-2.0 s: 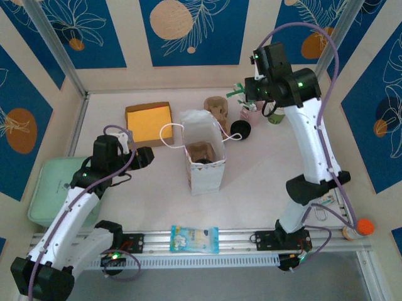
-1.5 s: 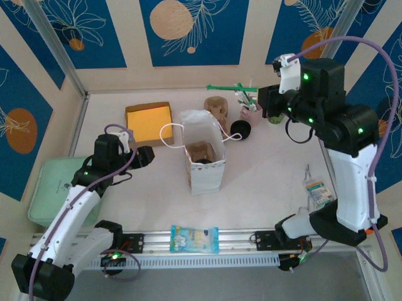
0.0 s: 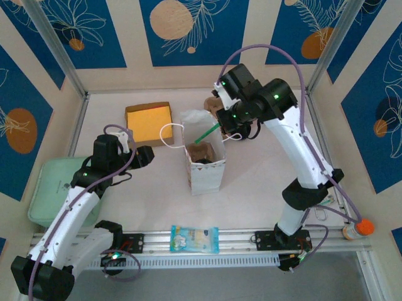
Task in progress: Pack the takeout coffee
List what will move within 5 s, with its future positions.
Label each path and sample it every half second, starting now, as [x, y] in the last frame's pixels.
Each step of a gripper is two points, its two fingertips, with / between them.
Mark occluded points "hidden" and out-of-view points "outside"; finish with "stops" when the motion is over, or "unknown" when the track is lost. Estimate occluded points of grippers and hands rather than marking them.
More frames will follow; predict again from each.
green wrapped straw: [209, 132] [202, 135] [199, 139] [197, 144] [197, 147] [197, 148] [196, 150] [199, 153] [204, 158] stops
robot's right gripper: [225, 122]/[225, 122] [216, 123]/[216, 123] [211, 126]/[211, 125] [206, 130]/[206, 129] [203, 133]/[203, 132] [201, 136]/[202, 135] [199, 137]/[201, 136] [195, 138]/[205, 131] [195, 136]/[207, 127] [193, 132]/[215, 118] [199, 133]/[222, 119]

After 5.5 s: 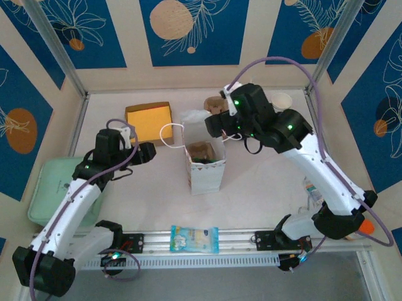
robot's left gripper: [139, 151]/[153, 148] [142, 140]/[156, 137] [147, 127]/[160, 124] [150, 120]/[163, 117] [153, 117]/[166, 114] [156, 113]/[169, 111] [158, 113]/[171, 112] [161, 116]/[171, 116] [161, 120]/[170, 120] [164, 125]/[167, 125] [164, 125]/[166, 125]
robot's right gripper: [213, 120]/[239, 110] [234, 121]/[260, 118] [243, 126]/[268, 125] [251, 132]/[277, 133] [256, 138]/[281, 140] [259, 141]/[284, 144] [261, 144]/[285, 148] stops

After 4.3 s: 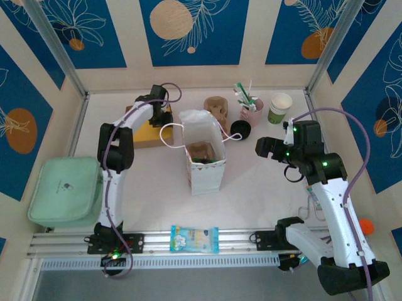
robot's left gripper: [162, 125]/[169, 125] [164, 125]/[166, 125] [163, 125]/[166, 125] [163, 122]/[164, 123] [161, 119]/[164, 119] [157, 116]/[160, 116] [154, 118]/[159, 118] [161, 119]/[168, 119] [166, 125]/[171, 125] [168, 125]/[169, 125] [168, 120]/[168, 120]
robot's right gripper: [262, 145]/[285, 150] [262, 146]/[285, 150] [262, 146]/[286, 150] [262, 146]/[285, 150] [261, 146]/[285, 150] [261, 146]/[285, 150] [261, 146]/[284, 150] [261, 146]/[284, 150] [261, 146]/[284, 150] [261, 146]/[284, 150] [252, 148]/[273, 149]

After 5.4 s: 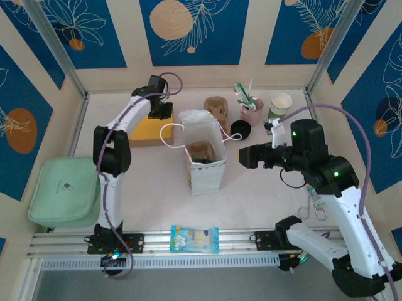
robot's left gripper: [165, 116]/[166, 116] [164, 120]/[169, 120] [166, 124]/[169, 124] [167, 125]/[167, 125] [166, 121]/[166, 121] [165, 121]/[170, 121] [167, 126]/[169, 126] [167, 124]/[167, 124] [164, 118]/[164, 118] [160, 117]/[160, 117] [160, 119]/[161, 119]
robot's right gripper: [239, 152]/[258, 147] [227, 152]/[248, 144] [218, 153]/[239, 141] [210, 156]/[230, 141] stops

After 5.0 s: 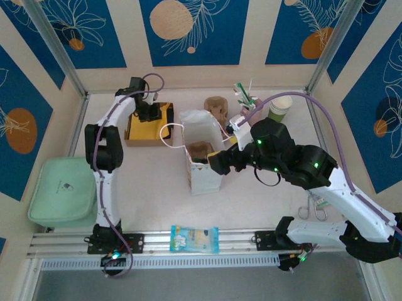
robot's left gripper: [160, 119]/[161, 119] [160, 121]/[161, 120] [161, 121]/[161, 121] [159, 121]/[159, 121] [148, 116]/[148, 116] [147, 119]/[152, 118] [166, 116]/[174, 116] [167, 125]/[174, 125] [169, 124]/[176, 125] [171, 126]/[172, 126] [171, 126]/[172, 126]

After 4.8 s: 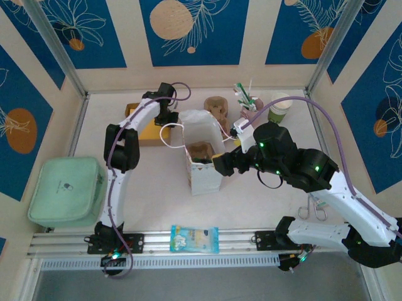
yellow napkins: [150, 124] [150, 124] [148, 123] [143, 120] [139, 118] [137, 119] [138, 120] stops
robot's left gripper: [171, 126]/[172, 126] [171, 126]/[172, 126] [167, 124]/[167, 124] [153, 112]/[153, 112] [139, 108]/[139, 108] [129, 112]/[130, 112] [123, 121]/[130, 120] [123, 108]/[140, 107] [141, 114]/[156, 118] [142, 119]/[153, 122] [147, 120]/[149, 121]

